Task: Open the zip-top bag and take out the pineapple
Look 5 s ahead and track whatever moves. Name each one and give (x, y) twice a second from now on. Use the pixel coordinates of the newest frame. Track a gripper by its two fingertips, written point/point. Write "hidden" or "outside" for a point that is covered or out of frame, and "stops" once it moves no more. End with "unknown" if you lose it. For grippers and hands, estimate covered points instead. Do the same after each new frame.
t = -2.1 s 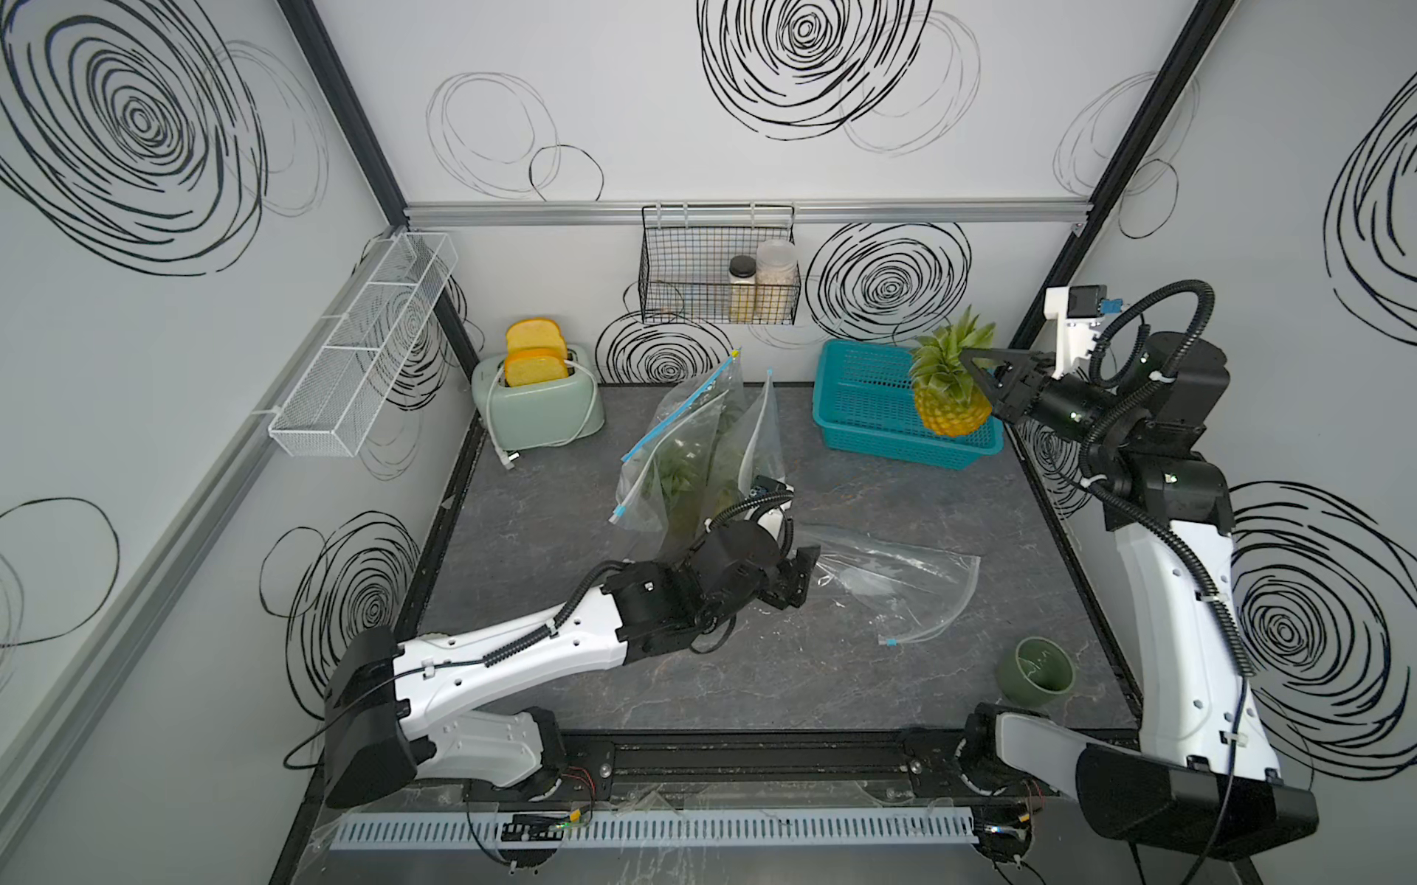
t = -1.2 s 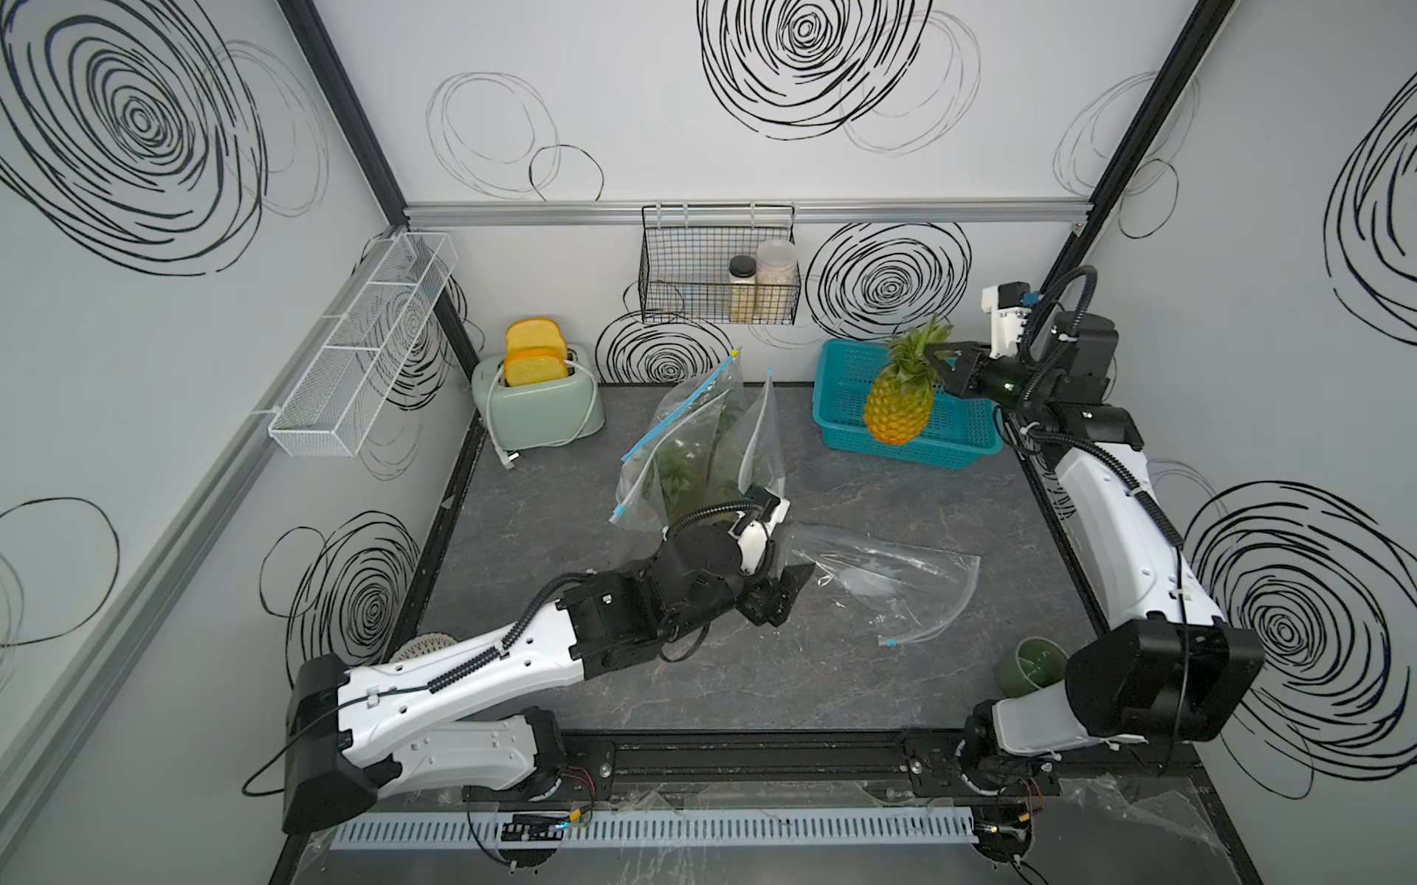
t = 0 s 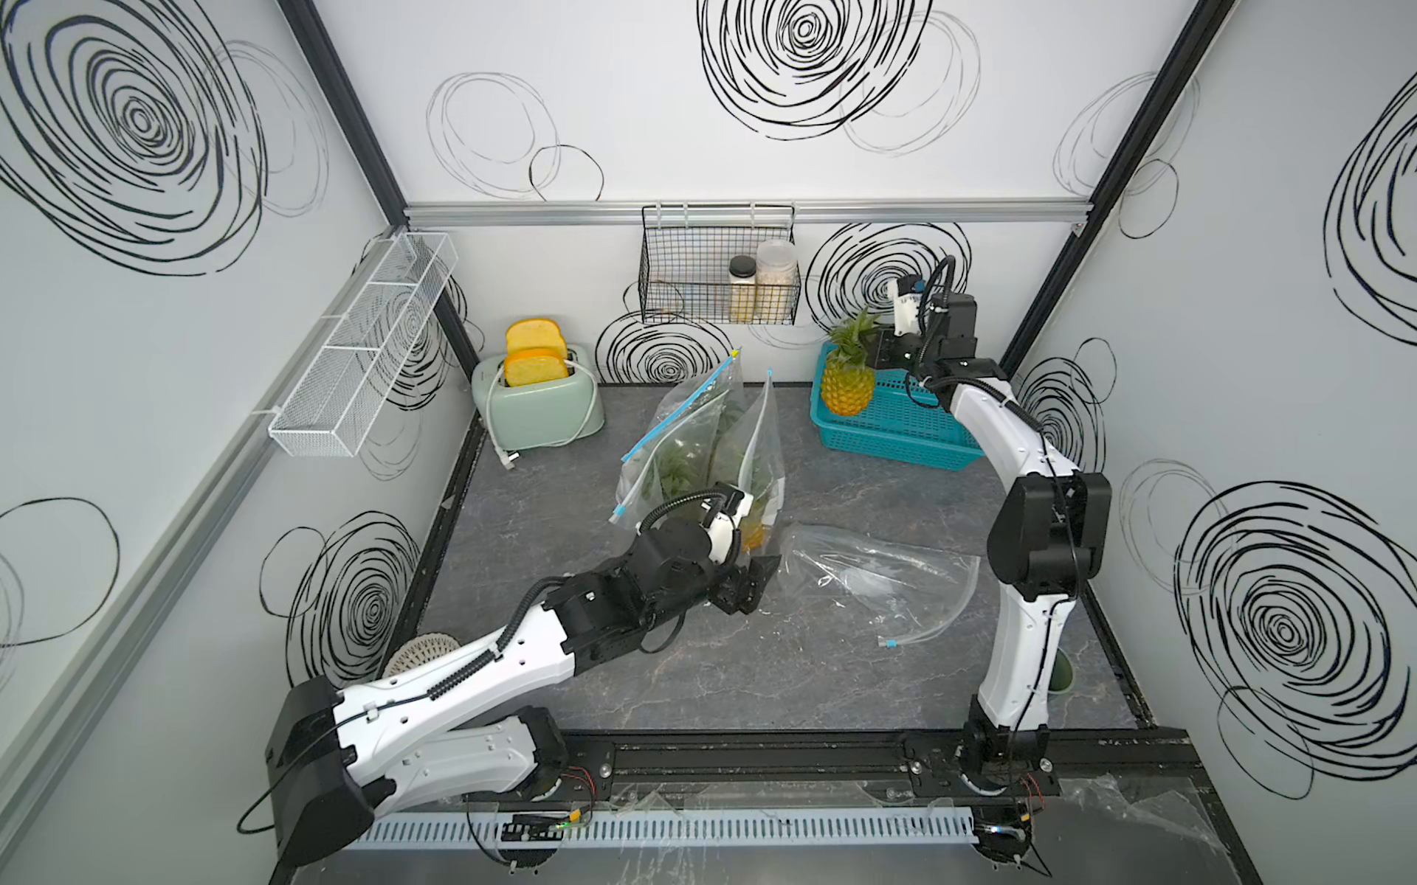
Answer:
pineapple: (850, 372) (850, 392) (864, 409) (867, 418) stops
robot's left gripper: (734, 534)/(777, 560) (729, 532)/(772, 558) (732, 535)/(774, 560) (733, 536)/(774, 561) (731, 539)/(773, 564) (730, 539)/(773, 564) (727, 536)/(769, 560) (720, 529)/(763, 552) (709, 475)/(759, 498) (758, 422)/(807, 446) (740, 433)/(785, 457)
robot's right gripper: (862, 333)/(863, 333) (857, 370)/(857, 370) (881, 377)/(882, 377) (880, 387)/(881, 387) (875, 397)/(875, 397) (875, 400)/(875, 400) (873, 400)/(879, 402) (873, 391)/(891, 397) (883, 370)/(909, 371) (876, 423)/(905, 423) (877, 440)/(907, 439)

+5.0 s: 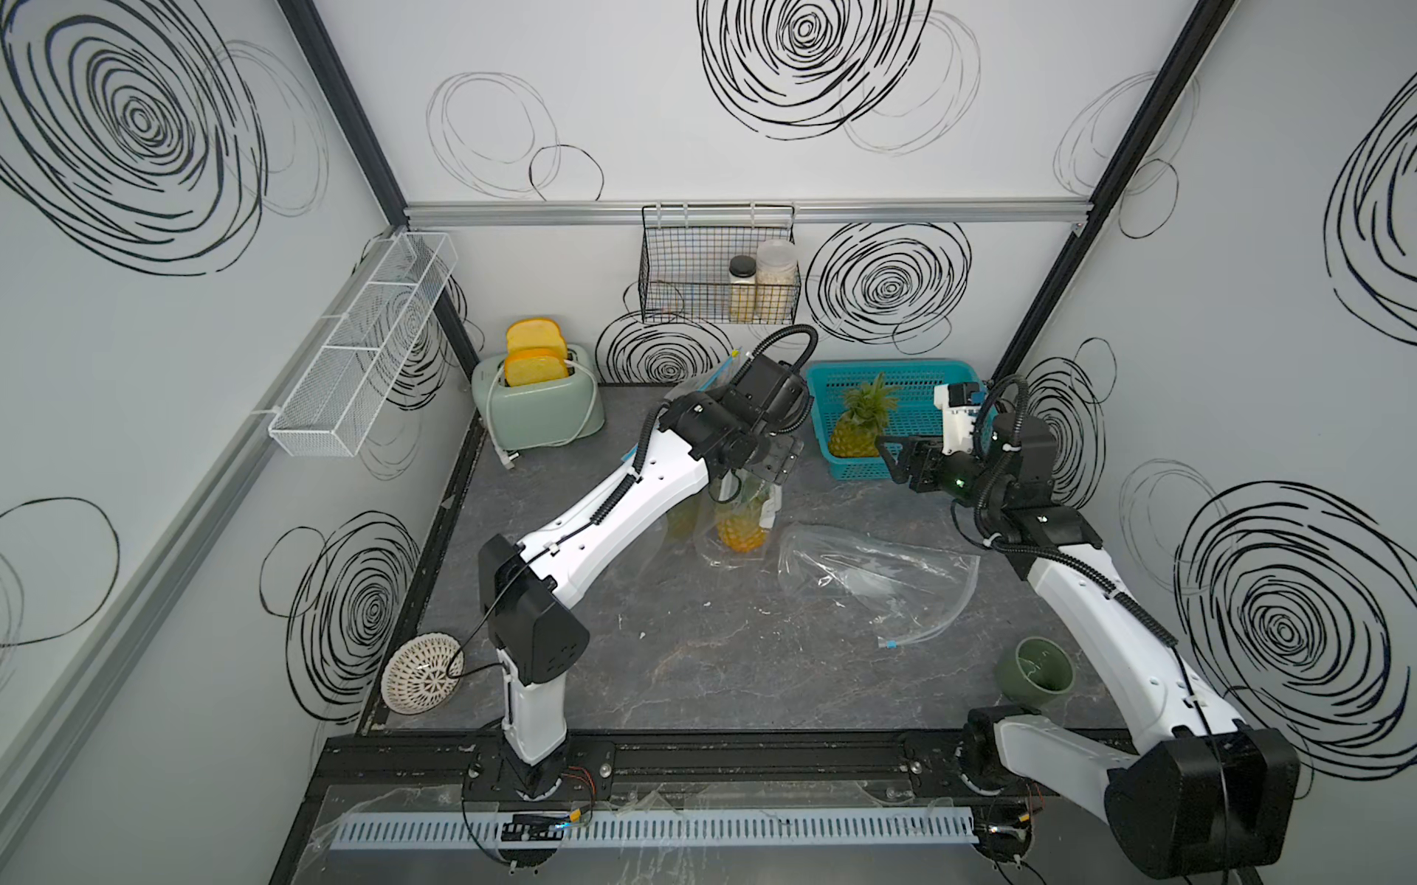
clear zip-top bag with white label: (748, 487) (748, 487) (747, 488) (745, 490) (740, 493) (734, 502) (730, 523) (743, 559) (753, 577) (758, 586) (752, 574)
pineapple: (746, 511) (746, 511) (745, 511) (741, 513) (733, 520) (724, 531) (714, 553) (726, 584) (736, 600) stops
empty clear zip-top bag: (883, 584) (883, 584) (883, 584) (883, 584) (883, 584) (883, 584) (886, 583) (897, 580) (904, 571) (910, 562) (912, 560)
robot's left gripper: (739, 432)/(784, 456) (723, 407)/(773, 429) (733, 436)/(774, 453) (749, 451)/(751, 452) (753, 473)/(754, 473) (734, 484)/(734, 485) (732, 491)/(733, 492) (746, 533)/(746, 534) (757, 568)/(757, 569) (771, 558)/(773, 573) (775, 532)/(782, 562)
robot's right gripper: (876, 441)/(906, 440) (875, 442)/(904, 441) (874, 443)/(903, 441) (871, 444)/(899, 443) (837, 482)/(868, 476) (847, 505)/(881, 500) (838, 560)/(843, 559) (860, 597)/(864, 597) (873, 541)/(887, 546) (862, 511)/(882, 514) (855, 500)/(874, 498)

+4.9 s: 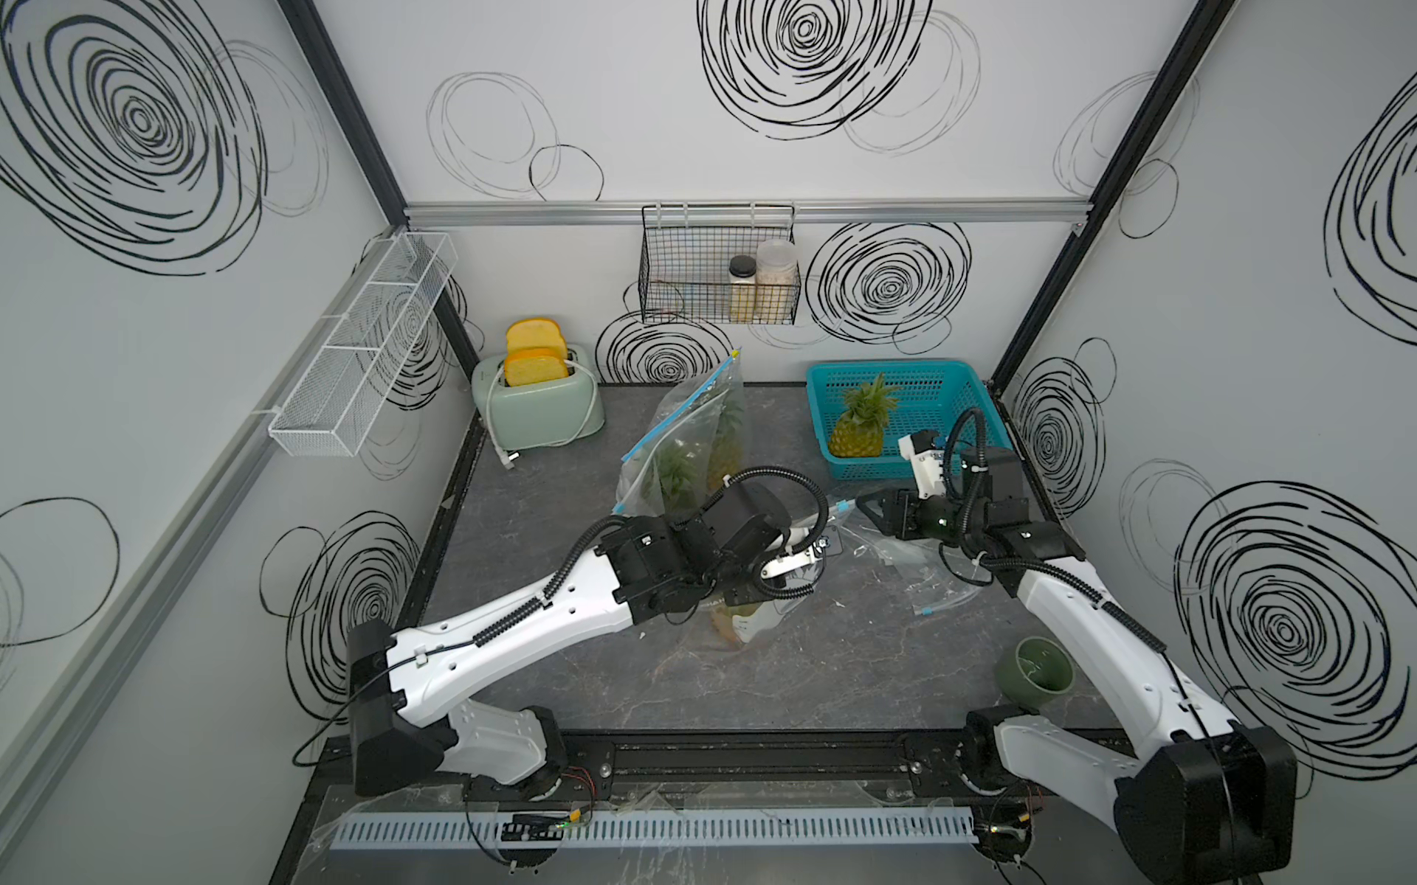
robot's left gripper: (774, 535)/(780, 565) (777, 521)/(785, 551) (798, 501)/(807, 523) (809, 514)/(818, 536) (800, 503)/(810, 524) (800, 506)/(806, 519) (794, 505)/(798, 513) (792, 507)/(797, 517) (789, 502)/(800, 524) (786, 492)/(798, 516) (795, 506)/(797, 509)
robot's right gripper: (857, 503)/(877, 502) (851, 493)/(870, 486) (851, 492)/(870, 485) (852, 492)/(871, 484) (850, 493)/(870, 485) (845, 501)/(863, 489) (840, 508)/(853, 489) (830, 506)/(833, 499) (815, 512)/(815, 512) stops

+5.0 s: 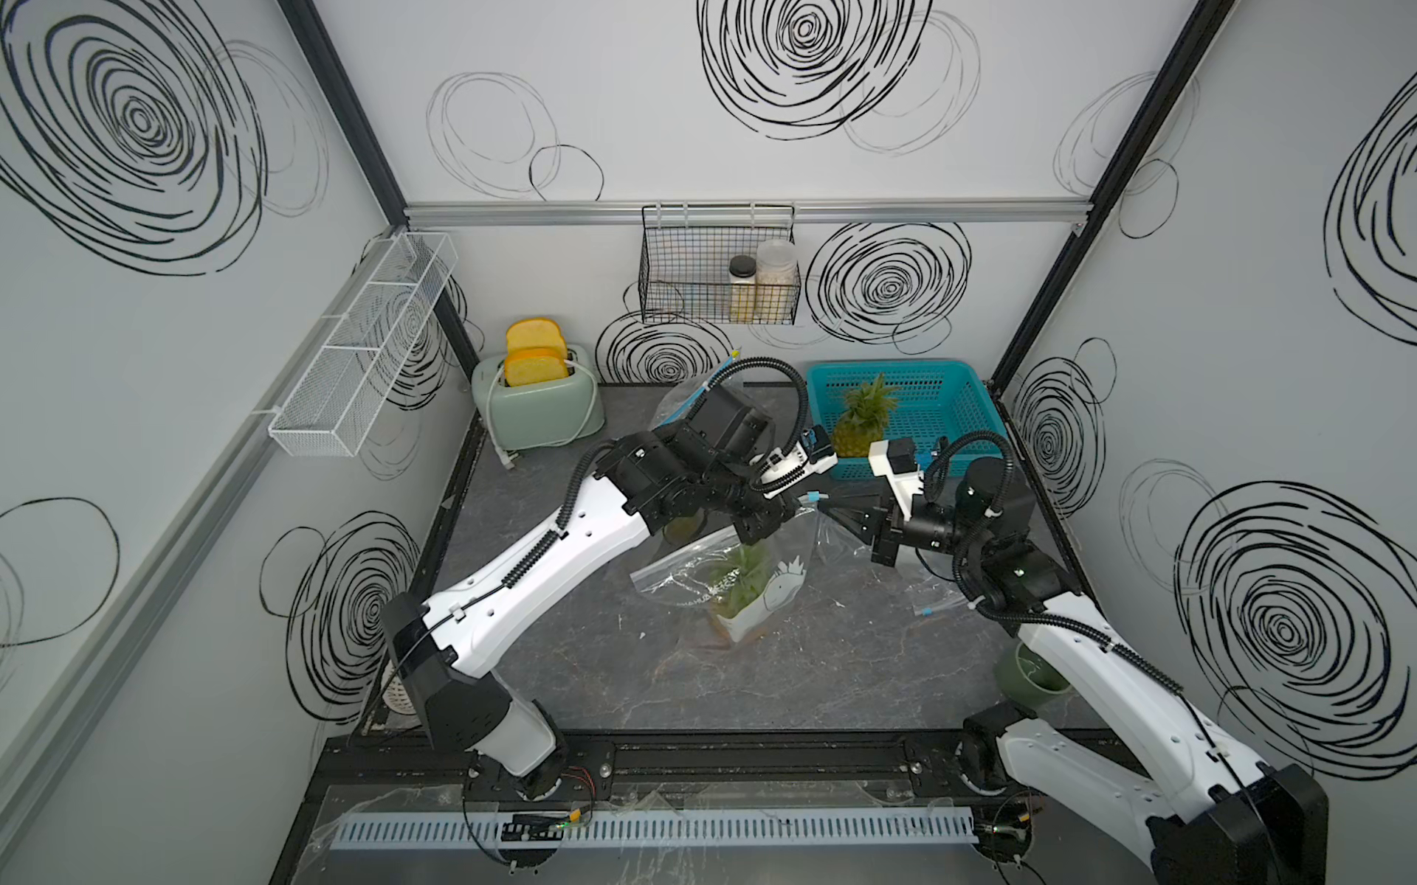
robot's left gripper: (795, 506)/(797, 509) (794, 499)/(795, 500) (796, 503)/(797, 505) (795, 488)/(805, 509) (806, 482)/(815, 502) (813, 491)/(814, 495) (812, 487)/(814, 491) (792, 490)/(794, 494) (751, 499)/(754, 503) (783, 509)/(785, 513) (784, 503)/(786, 508)
robot's right gripper: (817, 505)/(818, 504) (816, 512)/(822, 492) (818, 492)/(820, 484) (817, 489)/(817, 489) (819, 490)/(819, 489) (820, 486)/(821, 485) (826, 480)/(826, 479) (849, 462)/(849, 462) (852, 466)/(858, 456) (799, 504)/(803, 479) (793, 492)/(794, 491)

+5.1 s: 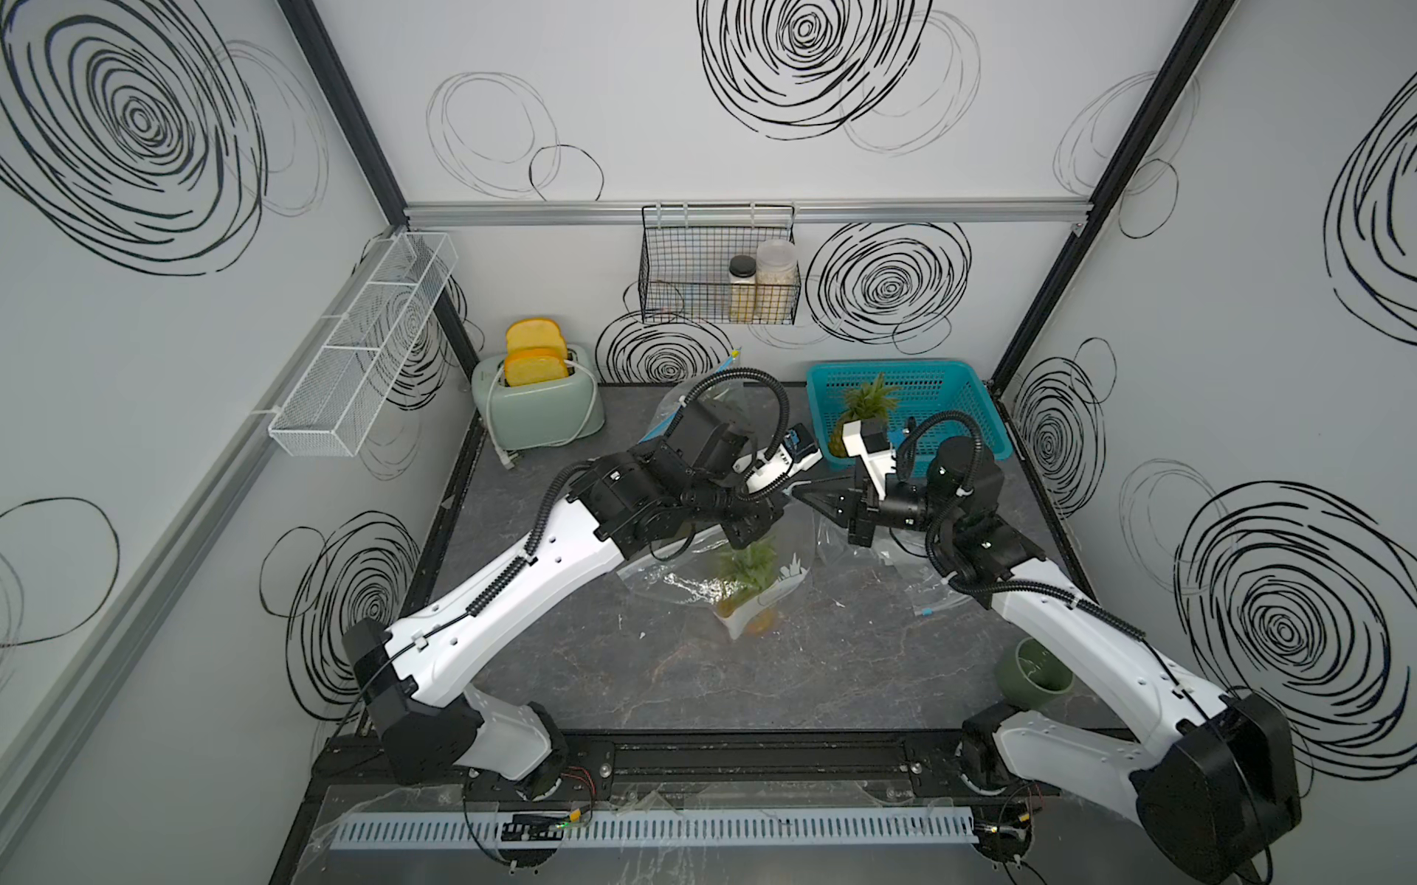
clear zip-top bag with white label: (726, 564) (757, 549) (771, 539) (776, 531) stops
robot's left gripper: (784, 500)/(786, 504) (777, 490)/(780, 494) (721, 509)/(724, 513) (701, 528)/(704, 531) (672, 499)/(687, 511) (719, 469)/(720, 469) (735, 548)/(735, 548) (768, 575)/(768, 576) (731, 519)/(756, 538) (747, 521)/(773, 541) (764, 527)/(772, 532)
robot's right gripper: (794, 488)/(795, 487) (836, 468)/(837, 468) (871, 457)/(872, 457) (863, 459)/(863, 459) (863, 444)/(880, 431) (838, 508)/(841, 507) (810, 557)/(815, 557) (786, 522)/(795, 522) (831, 505)/(857, 501) (825, 517)/(851, 510) (816, 519)/(842, 512)

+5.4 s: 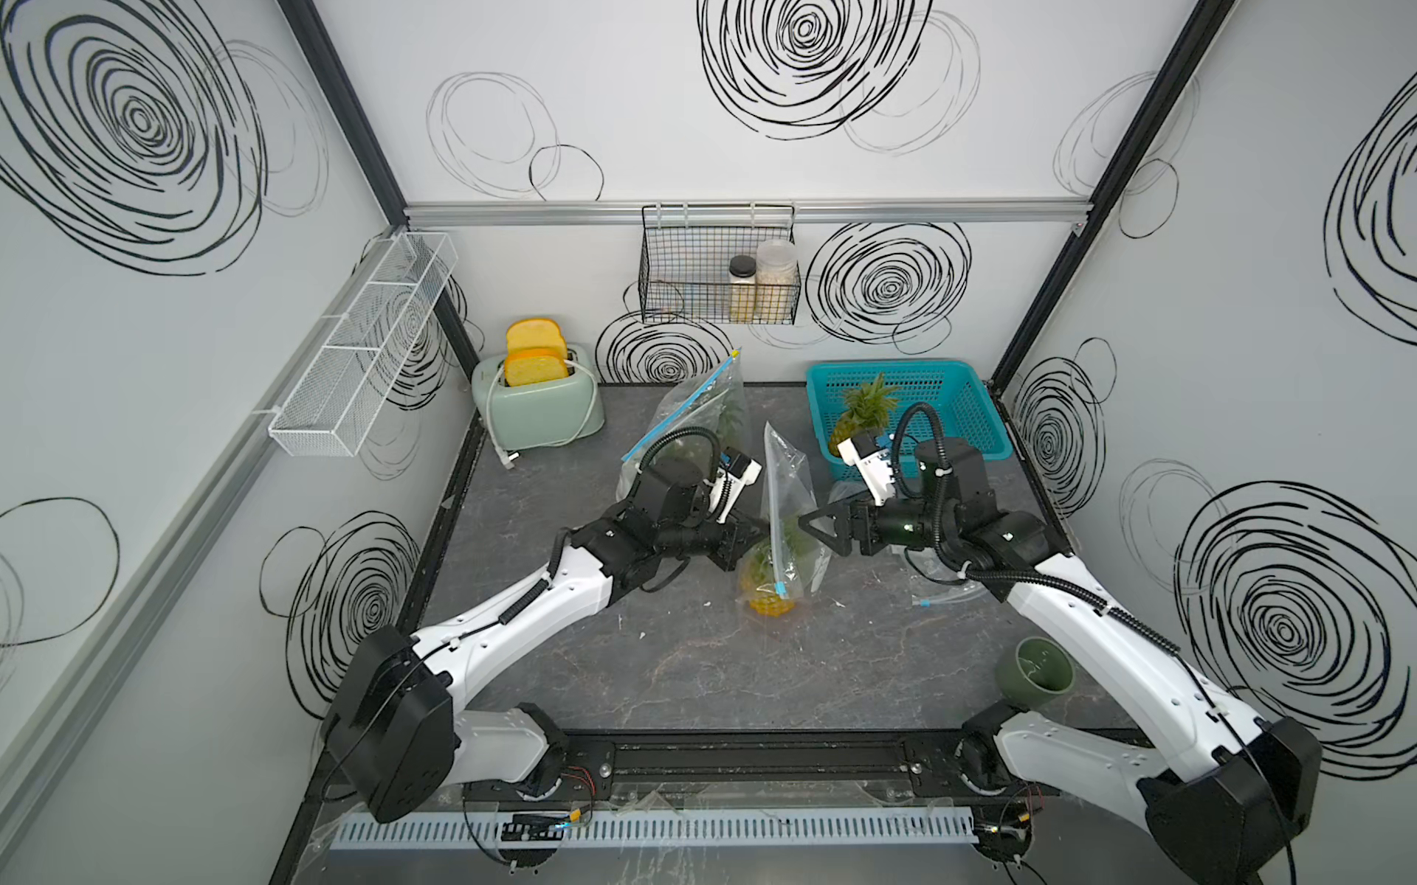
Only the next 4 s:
robot's left gripper: (769, 530)/(770, 532) (768, 536)/(769, 536) (731, 530)/(731, 531) (729, 544)/(730, 544) (739, 553)/(739, 553) (734, 555)/(734, 555) stops
robot's right gripper: (799, 524)/(823, 513) (794, 529)/(795, 529) (850, 519)/(851, 519) (848, 531)/(852, 530) (812, 511)/(824, 503) (780, 533)/(798, 525) (762, 534)/(790, 524) (754, 544)/(785, 531) (749, 547)/(777, 536)

